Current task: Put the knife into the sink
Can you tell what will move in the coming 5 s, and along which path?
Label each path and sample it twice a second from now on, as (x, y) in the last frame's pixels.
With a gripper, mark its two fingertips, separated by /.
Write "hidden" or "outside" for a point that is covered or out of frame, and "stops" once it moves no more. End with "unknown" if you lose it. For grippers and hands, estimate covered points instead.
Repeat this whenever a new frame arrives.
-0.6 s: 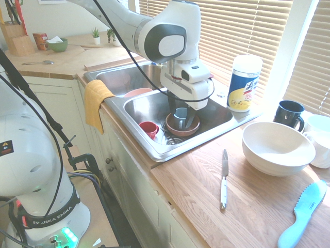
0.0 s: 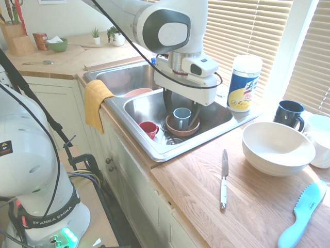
white-handled table knife: (224, 179) (224, 179) (224, 179) (224, 179) (224, 179) (225, 178) (225, 176) (225, 173) (207, 126) (189, 106) (178, 112)
gripper: (192, 126)/(173, 115) (205, 153)/(177, 141) (223, 176)/(193, 163) (231, 195)/(202, 181) (235, 200)/(205, 186) (231, 200)/(210, 190) (227, 200)/(214, 194) (220, 196)/(218, 195) (201, 141)/(199, 140) (177, 116)/(176, 115) (162, 121)/(161, 121)

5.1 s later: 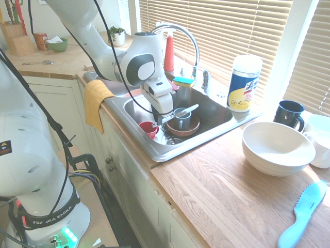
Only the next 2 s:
white-handled table knife: (175, 115) (181, 129) (179, 141) stops
gripper: (161, 124)/(161, 123) (167, 136)/(167, 135) (171, 145)/(170, 144) (171, 147)/(171, 146) (172, 144)/(172, 143)

